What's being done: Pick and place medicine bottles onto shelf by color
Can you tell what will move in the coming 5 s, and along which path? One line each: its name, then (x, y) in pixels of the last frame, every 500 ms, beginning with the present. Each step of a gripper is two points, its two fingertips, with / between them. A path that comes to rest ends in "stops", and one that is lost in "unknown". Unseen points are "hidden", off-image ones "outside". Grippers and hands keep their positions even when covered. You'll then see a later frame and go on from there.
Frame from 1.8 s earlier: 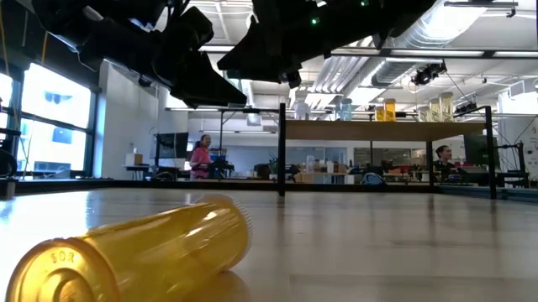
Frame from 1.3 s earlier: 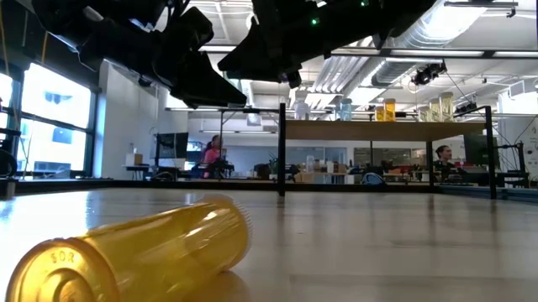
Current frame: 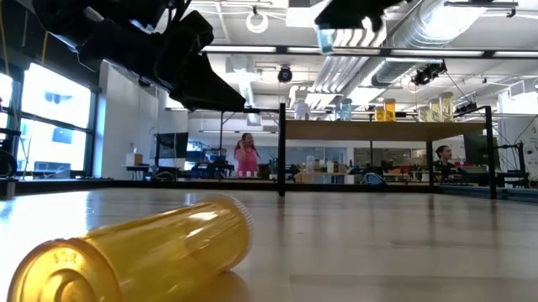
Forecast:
blue medicine bottle: (325, 37) (334, 61) (343, 84) (351, 104) stops
robot's right gripper: (313, 21)/(317, 25) (346, 57)/(351, 61) (341, 88)/(348, 91) (341, 95)/(348, 98) (343, 98)/(350, 100) (343, 98)/(351, 100) (341, 98)/(353, 102) (339, 72)/(351, 77) (342, 45)/(348, 60) (410, 33)/(408, 61) outside/(533, 75)

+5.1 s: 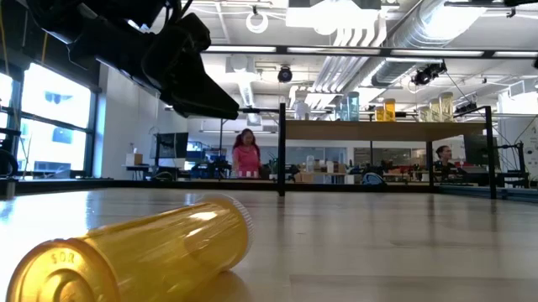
clear medicine bottle: hidden hidden hidden hidden hidden hidden hidden hidden (480, 132) (365, 109) (303, 97)
robot's left gripper: (237, 117)/(237, 110) (237, 117)/(237, 110) (236, 117)/(238, 110) (236, 117)/(238, 110) (236, 117)/(238, 110) (236, 117)/(238, 110) (236, 117)/(238, 110) (236, 118)/(238, 109) (237, 114)/(232, 104) (249, 94)/(241, 87) (257, 84)/(251, 77)
robot's right gripper: outside outside outside outside outside outside outside outside (494, 159)/(489, 167) (353, 138)/(358, 141) (296, 116)/(302, 119)

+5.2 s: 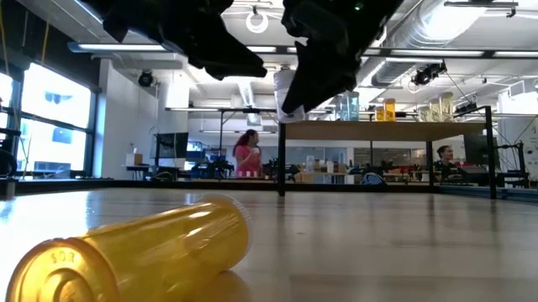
clear medicine bottle: (288, 96) (277, 92) (268, 89) (265, 89) (264, 90) (276, 67) (296, 67) (308, 94) (305, 104) stops
robot's left gripper: (265, 74)/(261, 67) (268, 78)/(265, 72) (268, 79)/(267, 73) (268, 77)/(267, 72) (267, 80)/(266, 76) (277, 57)/(278, 53) (300, 54)/(302, 50) (310, 88)/(314, 85) (307, 103)/(311, 99) (306, 104)/(312, 98) (303, 92)/(309, 85)
robot's right gripper: (286, 113)/(292, 116) (270, 104)/(276, 108) (261, 101)/(268, 105) (259, 99)/(266, 104) (265, 76)/(275, 85) (300, 20)/(308, 31) (321, 15)/(330, 24) stops

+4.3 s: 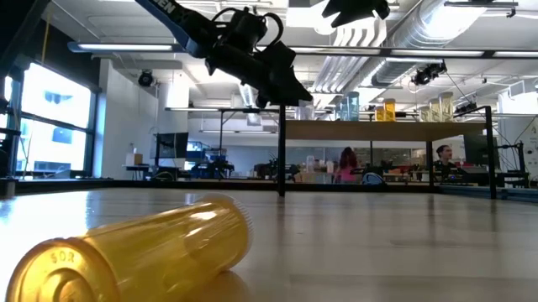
robot's left gripper: (306, 104)/(311, 99) (306, 101)/(313, 94) (287, 81)/(296, 78) (278, 97)/(288, 98) (280, 87)/(290, 87) (281, 101)/(290, 101) (285, 105)/(294, 105) (290, 111)/(298, 113) (283, 110)/(291, 111) (291, 107)/(298, 108) (287, 97)/(295, 99)

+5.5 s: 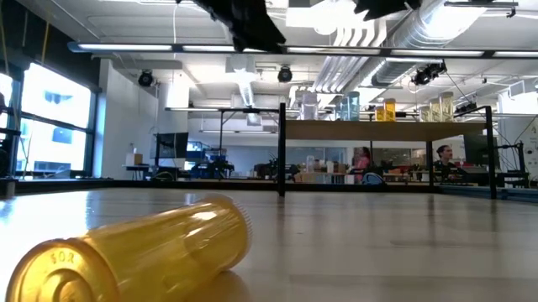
robot's left gripper: (280, 54)/(284, 46) (260, 72)/(262, 61) (232, 78)/(231, 64) (192, 82)/(186, 65) (195, 84)/(190, 78) (199, 88)/(196, 86) (190, 97)/(192, 100) (185, 101)/(189, 104) stops
robot's right gripper: (354, 14)/(362, 21) (394, 58)/(405, 62) (406, 83)/(417, 92) (375, 61)/(381, 80) outside/(348, 21) outside/(324, 14) outside outside outside/(231, 40) (139, 85)/(260, 150) (62, 248)/outside

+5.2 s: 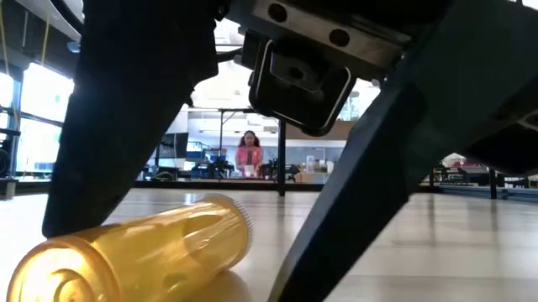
amber medicine bottle: (134, 256) (146, 190) (158, 124) (194, 37) hidden hidden hidden hidden hidden hidden hidden
robot's left gripper: (187, 101)/(191, 104) (187, 101)/(191, 104) (192, 103)/(194, 103) (202, 95)/(200, 89) (222, 50)/(211, 35) outside outside outside outside outside outside
robot's right gripper: (107, 267)/outside (208, 299)/outside (171, 215)/(212, 235) (178, 45)/(204, 62) outside outside outside outside outside outside outside

